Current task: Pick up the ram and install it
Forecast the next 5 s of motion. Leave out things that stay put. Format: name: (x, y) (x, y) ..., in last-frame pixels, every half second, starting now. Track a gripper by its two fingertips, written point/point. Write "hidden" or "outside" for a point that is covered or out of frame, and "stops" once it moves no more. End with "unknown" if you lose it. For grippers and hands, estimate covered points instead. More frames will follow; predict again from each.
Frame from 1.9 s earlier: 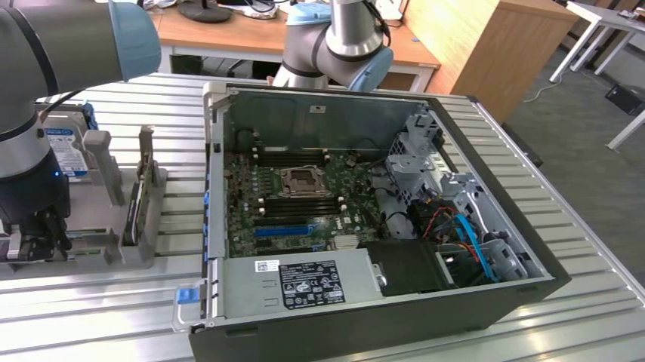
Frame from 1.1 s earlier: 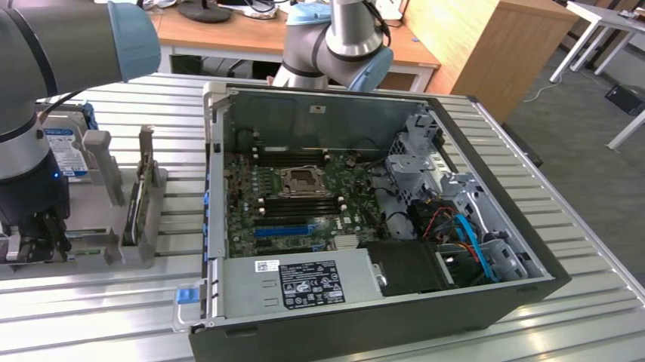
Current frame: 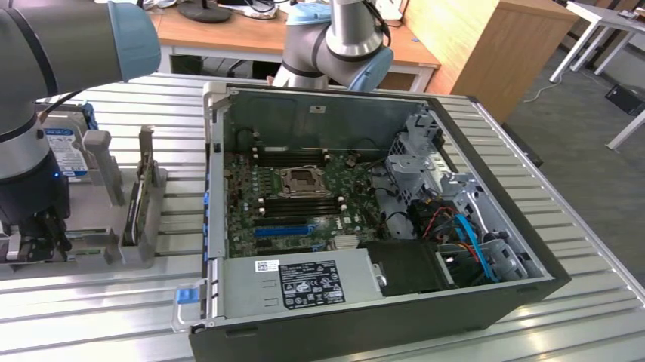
green RAM stick: (48, 256) (48, 256) (48, 256) (48, 256) (48, 256) (48, 256) (48, 256) (48, 253) (47, 250) (46, 247) (46, 243)
black robot gripper: (41, 260)/(45, 250) (42, 259)/(45, 251) (42, 257)/(44, 252) (42, 257)/(44, 252) (42, 257)/(44, 252) (42, 257)/(44, 252) (42, 256)/(44, 251) (40, 253)/(42, 248) (38, 249)/(40, 244) (36, 246)/(38, 241) (34, 242)/(36, 237)

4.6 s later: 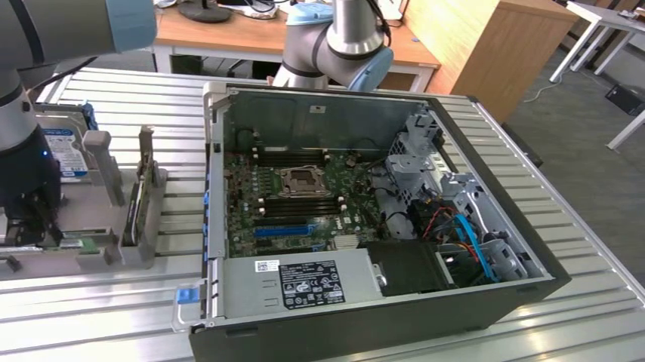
green RAM stick: (46, 246) (45, 242) (45, 239) (44, 236) (42, 232) (41, 227) (40, 222) (39, 217) (38, 212) (38, 207) (37, 202)
black robot gripper: (35, 245)/(37, 240) (33, 241)/(35, 236) (31, 238)/(33, 233) (29, 234)/(31, 229) (26, 230)/(28, 225) (25, 226)/(27, 221) (24, 221)/(26, 216) (22, 216)/(24, 211) (21, 211)/(23, 206) (20, 206)/(22, 201) (18, 201)/(20, 196)

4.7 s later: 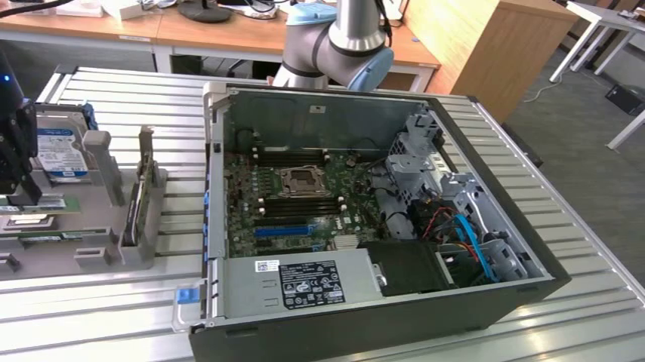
green RAM stick: (37, 205) (37, 200) (36, 195) (35, 190) (34, 185) (33, 181) (32, 177) (31, 173) (29, 167) (28, 161) (27, 154)
black robot gripper: (19, 204)/(21, 199) (17, 199)/(19, 194) (15, 194)/(17, 189) (13, 189)/(15, 184) (11, 184)/(13, 179) (9, 180)/(11, 175) (7, 176)/(9, 171) (4, 171)/(6, 166) (3, 165)/(5, 160) (1, 159)/(3, 154) (0, 152)/(2, 147)

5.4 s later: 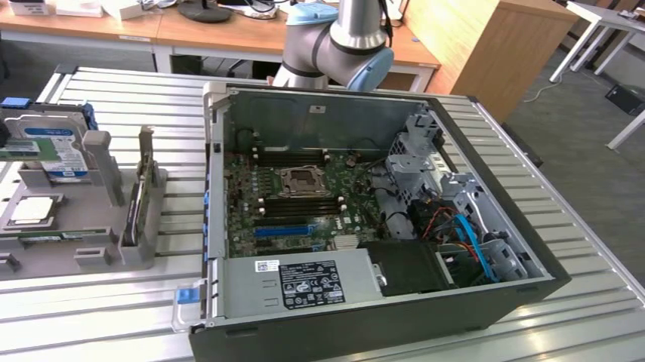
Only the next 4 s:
green RAM stick: (25, 149) (24, 141) (22, 133) (21, 127) (20, 124) (20, 124) (25, 124) (31, 124) (36, 125)
black robot gripper: (0, 147)/(1, 142) outside outside outside outside outside outside outside (12, 122)/(14, 117)

